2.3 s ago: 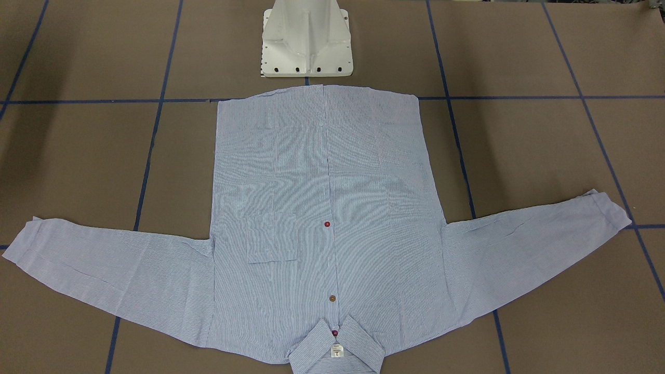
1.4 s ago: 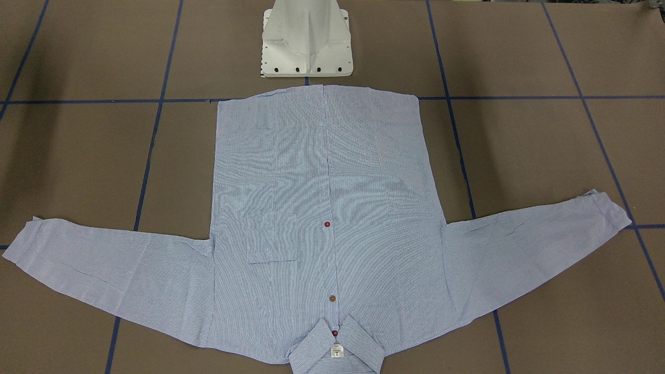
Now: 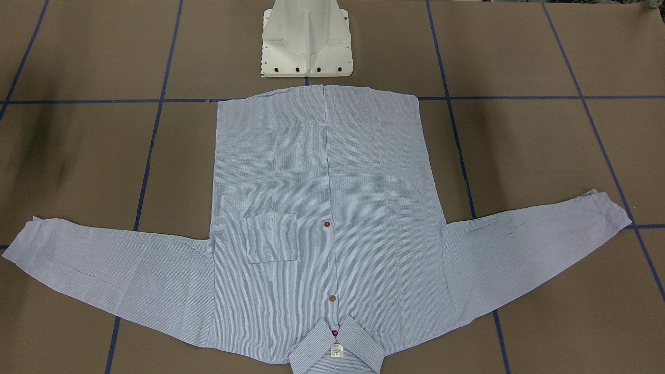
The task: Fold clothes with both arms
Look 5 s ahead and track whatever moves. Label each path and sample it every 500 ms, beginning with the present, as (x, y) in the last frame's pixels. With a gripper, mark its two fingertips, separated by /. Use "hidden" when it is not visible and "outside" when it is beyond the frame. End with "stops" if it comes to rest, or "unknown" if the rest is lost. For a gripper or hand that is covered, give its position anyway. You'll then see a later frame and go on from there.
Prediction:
light blue striped shirt: (322, 235) (322, 235) (322, 235) (322, 235) (322, 235) (322, 235) (323, 235) (337, 234) (350, 232) (358, 230) (364, 229)
robot's right gripper: outside (42, 211)/(5, 212) (48, 221)/(17, 222) (45, 226)/(20, 227) (41, 229)/(27, 230) (34, 227)/(34, 227) (41, 231)/(41, 231) (120, 252)/(120, 252) (255, 239)/(255, 239) (339, 213)/(339, 213) (376, 206)/(376, 206)

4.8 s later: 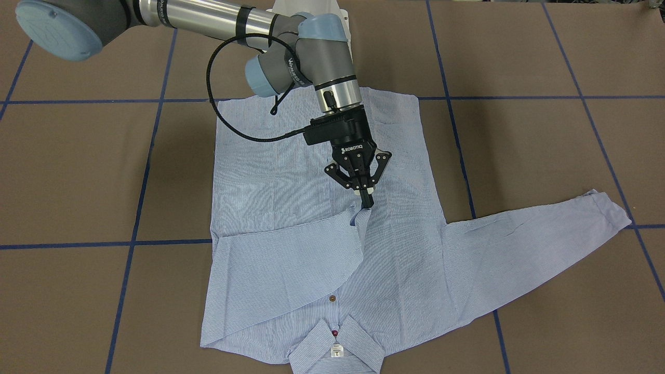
robot's left gripper: outside outside outside outside outside outside/(642, 173) (640, 192)/(611, 184) (619, 200)/(598, 195) (609, 201)/(595, 199) (596, 200)/(596, 200) (563, 206)/(562, 206)
robot's right gripper: (368, 207)/(368, 207) (388, 208)/(380, 208) (401, 202)/(364, 200) (359, 217)/(316, 212) (243, 201)/(194, 203) (139, 180)/(87, 188) (75, 168)/(22, 180) (66, 166)/(13, 178) stops

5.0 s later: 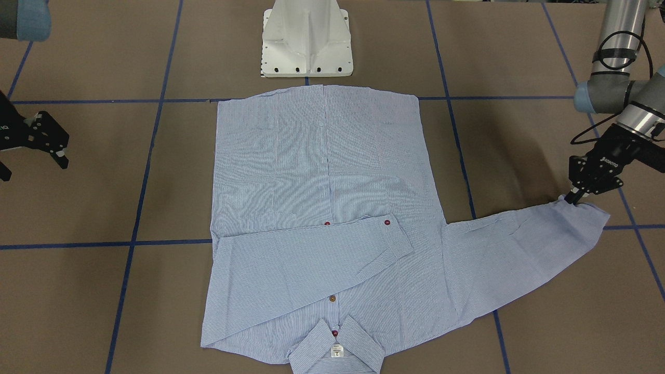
light blue striped shirt: (361, 229) (352, 228) (344, 227) (338, 226) (332, 225) stops
robot's left gripper: (567, 205)/(567, 205) (476, 219)/(475, 218) (368, 229)/(367, 228) (304, 222)/(303, 221) (277, 207)/(276, 207) (277, 208)/(263, 199) (308, 191)/(274, 170) (367, 152)/(333, 132) (432, 118)/(398, 107) (427, 100)/(397, 95) (424, 103)/(403, 103)
robot's right gripper: (65, 166)/(13, 177) (65, 167)/(13, 179) (66, 168)/(13, 179) (66, 169)/(14, 180) (67, 169)/(14, 180) (67, 170)/(15, 181) (104, 162)/(57, 172) (190, 124)/(151, 131) (228, 96)/(193, 100) (232, 92)/(197, 96) (231, 93)/(197, 97)

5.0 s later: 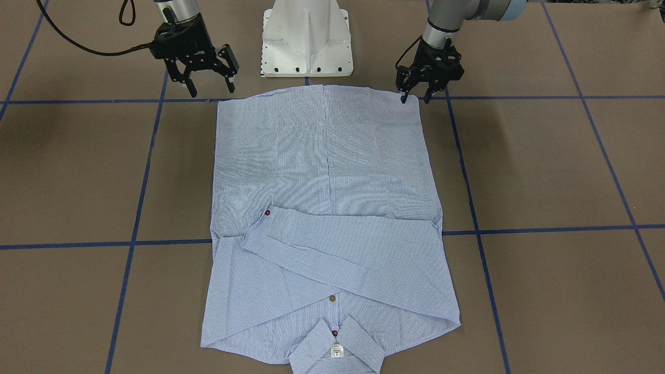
robot's left gripper: (424, 103)/(403, 103) (425, 104)/(404, 104) (424, 106)/(404, 106) (421, 103)/(403, 103) (415, 102)/(404, 101) (409, 100)/(408, 100) (406, 97)/(406, 97) stops
robot's right gripper: (231, 92)/(197, 97) (231, 93)/(197, 97) (231, 93)/(196, 97) (230, 93)/(196, 97) (229, 94)/(195, 98) (227, 94)/(193, 97) (232, 92)/(199, 94) (231, 97)/(207, 98) (229, 102)/(210, 102) (229, 103)/(212, 104) (228, 104)/(220, 104)

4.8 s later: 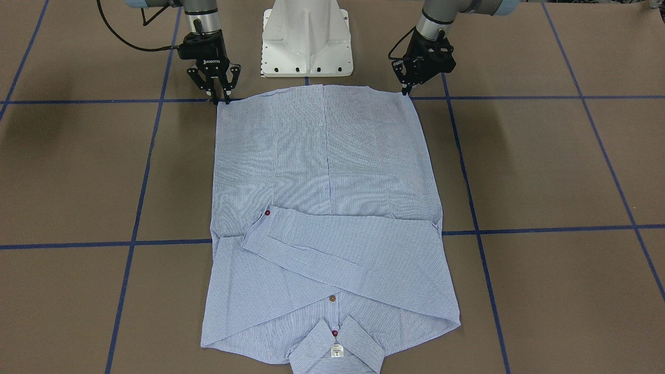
light blue striped shirt: (328, 224) (328, 224) (327, 224) (327, 224) (327, 224) (327, 224) (327, 223) (327, 220) (327, 218) (329, 206) (330, 194)
robot's left gripper: (404, 95)/(404, 95) (404, 95)/(404, 95) (401, 90)/(401, 90) (401, 89)/(401, 89) (401, 89)/(401, 89) (401, 89)/(401, 89) (401, 89)/(400, 88) (399, 85)/(399, 85) (398, 36)/(397, 36) (417, 13)/(417, 13) (426, 87)/(426, 87)
robot's right gripper: (229, 104)/(215, 104) (226, 103)/(226, 103) (224, 98)/(224, 98) (222, 101)/(222, 101) (229, 107)/(212, 107) (231, 109)/(213, 109) (228, 110)/(225, 110) (224, 104)/(224, 104) (216, 61)/(215, 61) (206, 35)/(206, 35) (196, 81)/(195, 81)

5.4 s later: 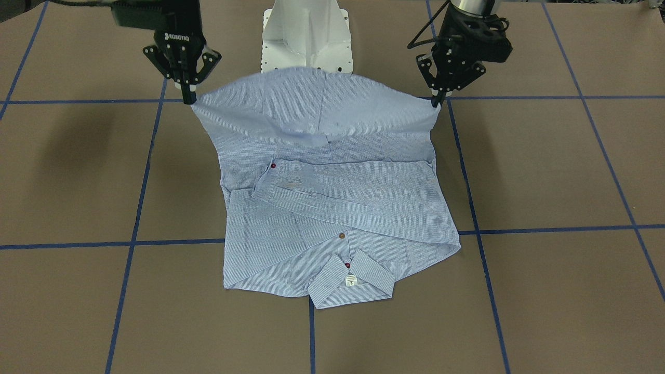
light blue striped shirt: (331, 185) (334, 198) (336, 212) (338, 222) stops
robot's left gripper: (445, 119)/(445, 119) (446, 175)/(445, 175) (452, 229)/(452, 229) (457, 238)/(457, 238) (458, 242)/(457, 242) (460, 246)/(460, 246) (466, 251)/(466, 251) (487, 251)/(460, 244) (495, 211)/(455, 198) (473, 175)/(441, 163) (454, 166)/(425, 156)
robot's right gripper: (194, 134)/(193, 134) (211, 191)/(210, 191) (216, 229)/(215, 229) (212, 248)/(212, 248) (215, 253)/(215, 253) (216, 265)/(216, 265) (216, 275)/(212, 274) (238, 269)/(200, 266) (226, 247)/(182, 245) stops

